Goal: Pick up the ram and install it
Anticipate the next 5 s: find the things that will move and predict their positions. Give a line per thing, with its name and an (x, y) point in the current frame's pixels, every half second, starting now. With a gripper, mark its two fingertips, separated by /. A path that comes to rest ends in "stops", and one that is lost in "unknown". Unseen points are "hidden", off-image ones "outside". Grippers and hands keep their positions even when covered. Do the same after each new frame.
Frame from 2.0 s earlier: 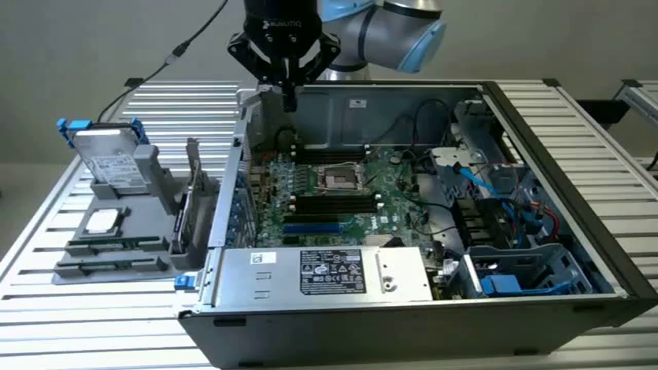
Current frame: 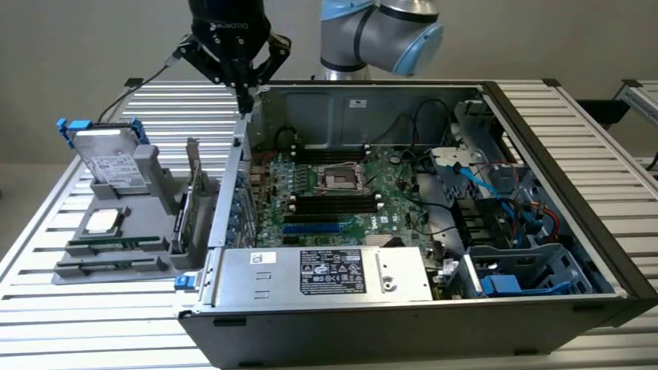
gripper: (249, 106)/(249, 106) (232, 109)/(232, 109) (215, 111)/(215, 111) (199, 112)/(199, 112) (182, 113)/(182, 113) (165, 114)/(164, 114) (148, 115)/(147, 115) (132, 118)/(132, 118) (125, 120)/(125, 120) (118, 123)/(118, 123) (112, 125)/(112, 125)

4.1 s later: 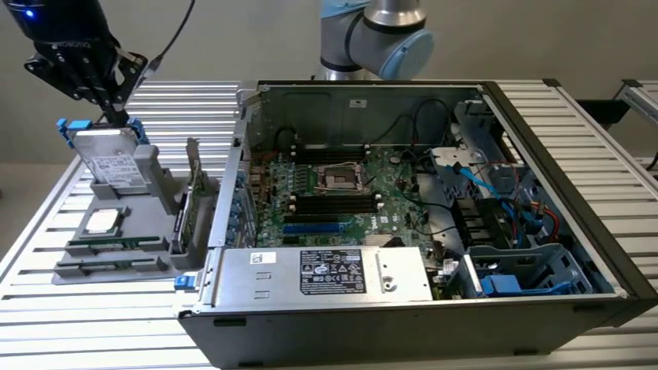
gripper: (124, 121)/(123, 121) (117, 123)/(117, 123) (111, 126)/(111, 126) (104, 130)/(104, 130) (97, 135)/(97, 135) (89, 139)/(89, 139) (83, 142)/(82, 142) stops

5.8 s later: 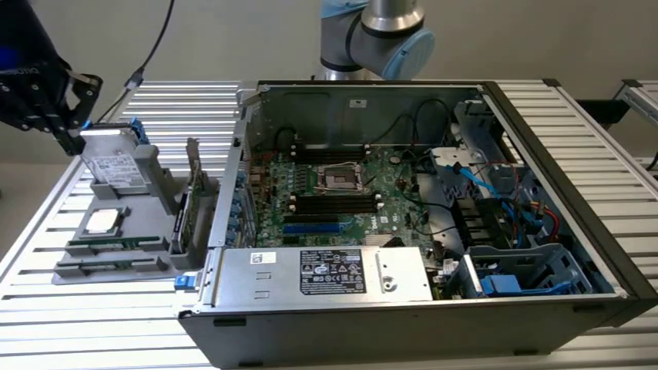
gripper: (80, 147)/(80, 147) (81, 149)/(81, 149) (81, 150)/(81, 150) (81, 152)/(81, 152) (81, 154)/(81, 154) (82, 156)/(82, 156) (82, 158)/(82, 158) (82, 160)/(82, 160) (83, 162)/(83, 162) stops

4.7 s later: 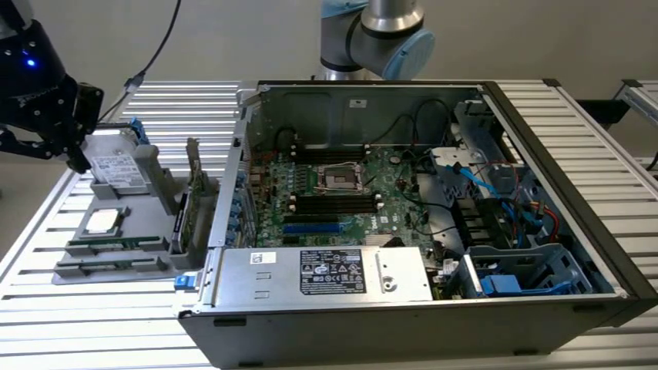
gripper: (84, 165)/(84, 165) (85, 167)/(84, 167) (85, 169)/(85, 170) (86, 172)/(86, 172) (87, 174)/(87, 174) (88, 176)/(88, 176) (89, 177)/(89, 178) (87, 178)/(87, 178) (87, 178)/(86, 178) (89, 174)/(84, 183) (89, 173)/(83, 184)

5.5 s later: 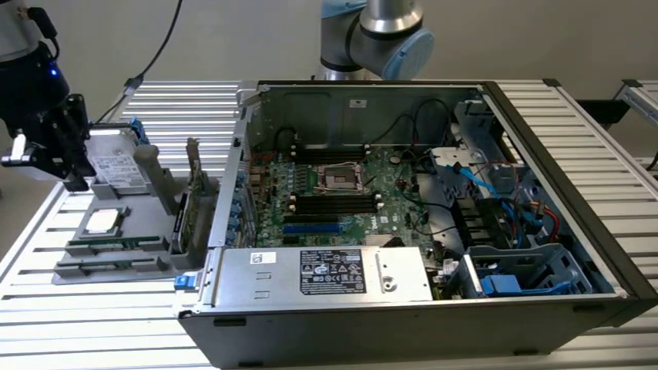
gripper: (88, 174)/(82, 186) (89, 173)/(81, 189) (89, 184)/(80, 200) (89, 192)/(81, 209) (90, 200)/(83, 216) (92, 207)/(85, 224) (94, 213)/(87, 230) (98, 220)/(92, 238) (108, 227)/(103, 244) (110, 234)/(105, 252) (112, 240)/(107, 258)

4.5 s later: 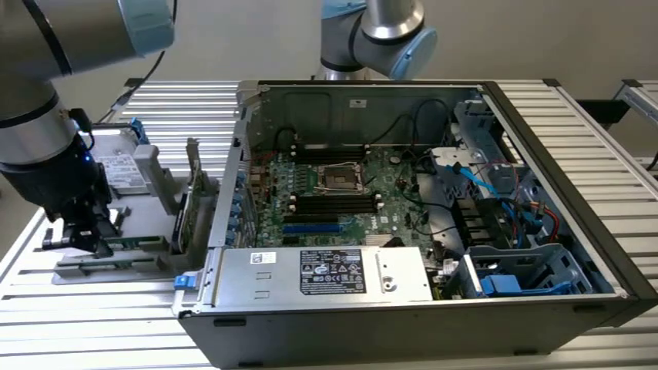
gripper: (110, 234)/(105, 252) (112, 240)/(107, 258) (115, 244)/(110, 262) (117, 247)/(112, 265) (121, 250)/(114, 268) (124, 253)/(116, 271) (126, 256)/(117, 273) (126, 256)/(117, 273) (125, 257)/(118, 272) (123, 262)/(121, 267) (122, 263)/(121, 266)

